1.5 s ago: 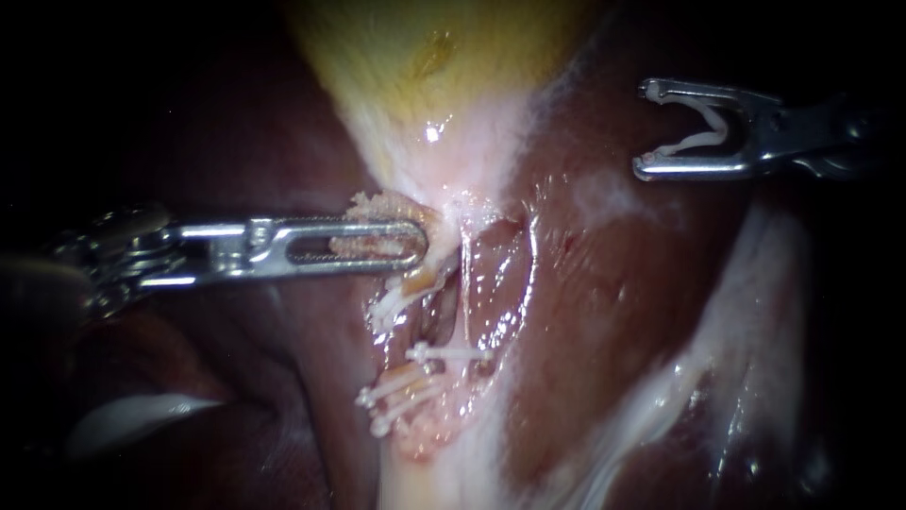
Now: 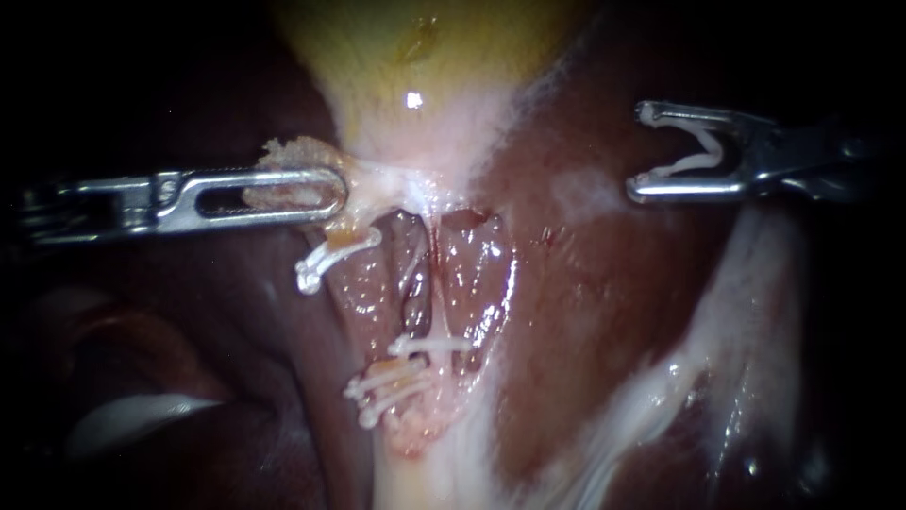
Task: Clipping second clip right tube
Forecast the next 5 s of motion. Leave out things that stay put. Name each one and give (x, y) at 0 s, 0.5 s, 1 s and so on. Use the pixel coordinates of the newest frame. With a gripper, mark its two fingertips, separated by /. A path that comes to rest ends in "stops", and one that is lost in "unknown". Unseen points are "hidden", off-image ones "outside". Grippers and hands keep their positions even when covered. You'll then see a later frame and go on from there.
white surgical clip: (682, 146) (612, 202) (544, 256) (504, 283) (478, 303) (451, 318) (442, 327) (435, 337) (428, 342) (422, 348) (418, 351)
right gripper: (638, 112)/(631, 190) (565, 169)/(558, 243) (497, 228)/(490, 296) (462, 256)/(454, 322) (446, 276)/(428, 337) (413, 292)/(403, 355) (403, 302)/(394, 366) (396, 317)/(388, 377) (386, 330)/(380, 372) (377, 342)/(373, 367) (371, 350)/(368, 364)

